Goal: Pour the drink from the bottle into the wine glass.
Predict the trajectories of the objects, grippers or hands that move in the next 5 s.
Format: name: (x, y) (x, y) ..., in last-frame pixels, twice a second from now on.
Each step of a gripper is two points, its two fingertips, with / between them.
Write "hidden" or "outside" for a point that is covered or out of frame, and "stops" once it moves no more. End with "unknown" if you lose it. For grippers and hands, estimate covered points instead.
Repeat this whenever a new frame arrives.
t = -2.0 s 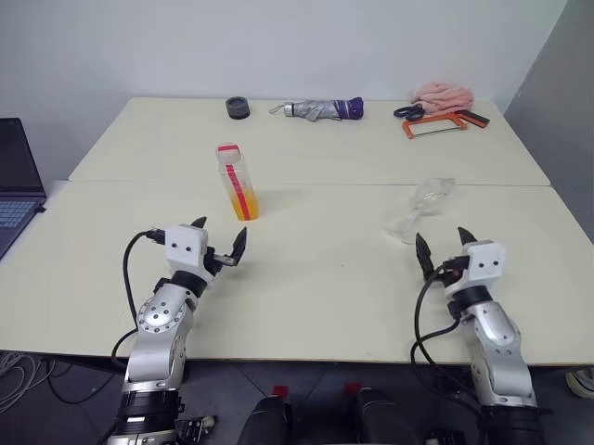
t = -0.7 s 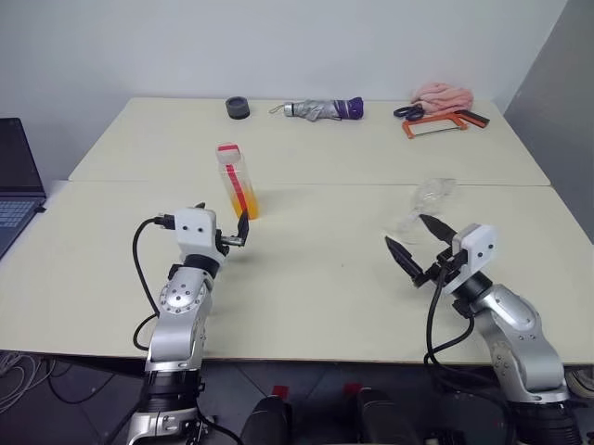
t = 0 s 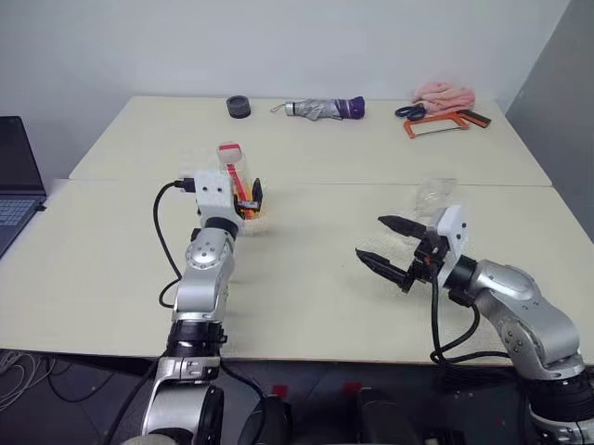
clear bottle of orange drink: (238, 184) (238, 184) (238, 184) (238, 184) (261, 196) (298, 219) (331, 242) (330, 244) (329, 247) (329, 249) (332, 253)
bottle cap with red stripe: (228, 153) (228, 153) (228, 153) hidden (256, 165) (296, 188) (334, 210) (336, 215) (337, 219) (338, 222) (341, 227)
left gripper: (216, 173)/(258, 177) (215, 164)/(257, 166) (216, 160)/(258, 162) (221, 156)/(254, 157) (255, 169)/(276, 175) (303, 190)/(318, 206) (346, 212)/(356, 237) (347, 216)/(355, 242) (348, 220)/(354, 247) (348, 224)/(354, 251) (351, 230)/(358, 257)
right gripper: (355, 248)/(378, 218) (349, 250)/(370, 216) (345, 244)/(367, 211) (344, 243)/(367, 210) (347, 239)/(370, 205) (351, 232)/(377, 197) (346, 227)/(374, 191) (334, 228)/(361, 192) (322, 229)/(348, 193) (317, 226)/(336, 199) (322, 235)/(332, 208)

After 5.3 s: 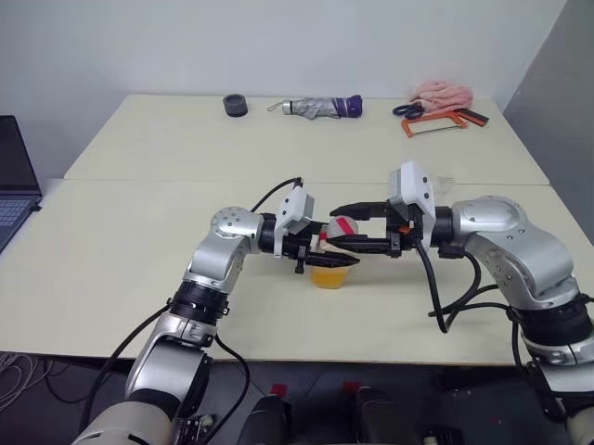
clear bottle of orange drink: (334, 256) (334, 244) (334, 236) (335, 236) (333, 234) (335, 230) (338, 227) (339, 229) (337, 230) stops
bottle cap with red stripe: (343, 230) (341, 214) (342, 205) (342, 207) (340, 204) (342, 200) (346, 197) (347, 200) stops
left gripper: (352, 234)/(360, 261) (351, 220)/(359, 246) (351, 211)/(359, 237) (351, 211)/(359, 237) (350, 208)/(358, 234) (352, 204)/(360, 230) (355, 201)/(364, 227) (355, 206)/(363, 232) (353, 207)/(361, 233) stops
right gripper: (326, 240)/(329, 213) (323, 223)/(346, 191) (307, 208)/(347, 180) (319, 208)/(338, 189) (327, 219)/(351, 187) (323, 213)/(356, 178) (311, 197)/(349, 175) (320, 194)/(342, 181) (319, 196)/(343, 176) (317, 198)/(344, 171) (322, 201)/(350, 170)

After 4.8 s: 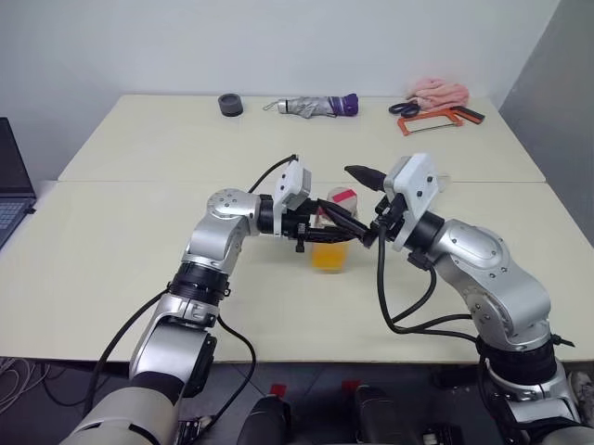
right gripper: (316, 199)/(344, 168) (331, 204)/(358, 173) (346, 209)/(372, 179) (338, 212)/(364, 179) (323, 198)/(350, 168) (329, 201)/(356, 172) (334, 207)/(360, 177) (340, 214)/(363, 182) (342, 216)/(364, 184) (332, 205)/(356, 174) (330, 204)/(356, 172)

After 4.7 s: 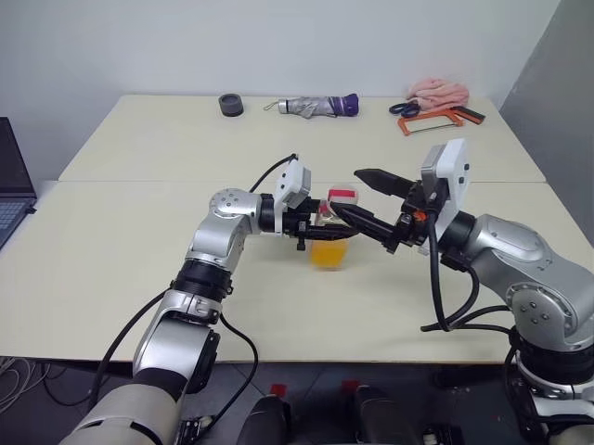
clear bottle of orange drink: (334, 230) (335, 229) (336, 229) (336, 229) (335, 230) (320, 219) (286, 188) (225, 173) (190, 178) (187, 186) (187, 186)
bottle cap with red stripe: (343, 197) (344, 197) (344, 197) (345, 196) (370, 194) (437, 228) (452, 266) hidden hidden hidden hidden
left gripper: (352, 205)/(360, 231) (353, 205)/(361, 231) (353, 205)/(361, 231) (353, 205)/(361, 232) (352, 206)/(361, 232) (335, 195)/(345, 218) (290, 164)/(308, 179) (218, 146)/(241, 154) (177, 150)/(207, 155) (170, 163)/(211, 169) (166, 182)/(209, 187)
right gripper: (329, 202)/(354, 172) (330, 205)/(357, 172) (323, 209)/(349, 176) (321, 206)/(341, 177) (349, 199)/(364, 176) (415, 227)/(435, 207) (415, 249)/(439, 220) (337, 239)/(361, 203) (275, 233)/(296, 192) (276, 240)/(297, 199) (294, 249)/(314, 211)

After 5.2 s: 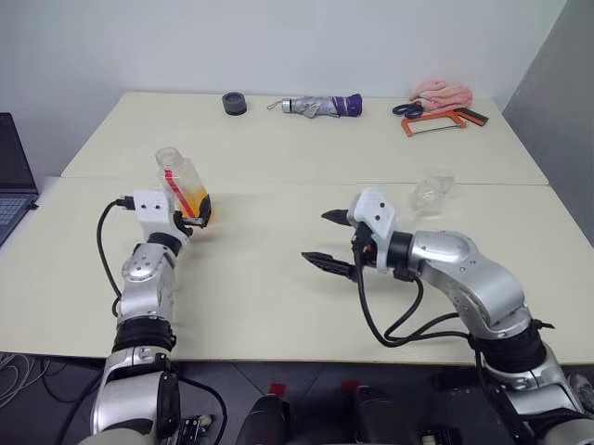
clear bottle of orange drink: (187, 186) (187, 186) (191, 186) (183, 189) (181, 189) (181, 189) (181, 190) (180, 190) (179, 191) (171, 193) (174, 191)
clear wine glass: (423, 207) (423, 207) (426, 209) (419, 207) (418, 207) (415, 201) (415, 194) (420, 200) (426, 206) (342, 174) (313, 193)
left gripper: (165, 190)/(208, 194) (171, 204)/(213, 207) (184, 225)/(223, 230) (264, 225)/(284, 255) (290, 233)/(302, 270) (295, 235)/(306, 273) (295, 237)/(306, 273) (295, 238)/(308, 274) (296, 240)/(309, 275) (251, 211)/(277, 239) (228, 196)/(258, 223)
right gripper: (301, 253)/(321, 215) (330, 268)/(351, 232) (356, 248)/(382, 222) (400, 213)/(414, 220) (401, 204)/(416, 220) (393, 202)/(404, 215) (392, 205)/(400, 211) (395, 212)/(403, 214) (397, 219)/(406, 216) (323, 186)/(331, 187) (299, 210)/(306, 208)

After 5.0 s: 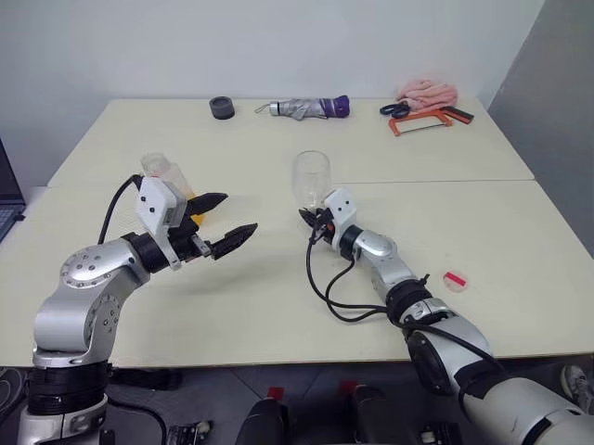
clear bottle of orange drink: (174, 191) (174, 191) (174, 191) (182, 190) (187, 187) (187, 187) (187, 187) (193, 181) (218, 155) (265, 128) (269, 130)
clear wine glass: (313, 193) (313, 193) (313, 193) (319, 193) stops
left gripper: (228, 196)/(258, 223) (231, 186)/(263, 216) (235, 182)/(267, 212) (183, 222)/(225, 232) (160, 217)/(201, 222) (161, 203)/(200, 210) (167, 186)/(207, 193) (179, 174)/(207, 181) (208, 147)/(232, 158) (262, 113)/(281, 135) (280, 110)/(290, 133)
right gripper: (299, 210)/(306, 208) (303, 222)/(319, 211) (308, 237)/(334, 215) (323, 273)/(340, 235) (312, 295)/(325, 247) (307, 290)/(320, 242) (304, 285)/(317, 235) (301, 274)/(316, 226) (307, 251)/(329, 207) (325, 207)/(358, 174) (334, 217)/(367, 185)

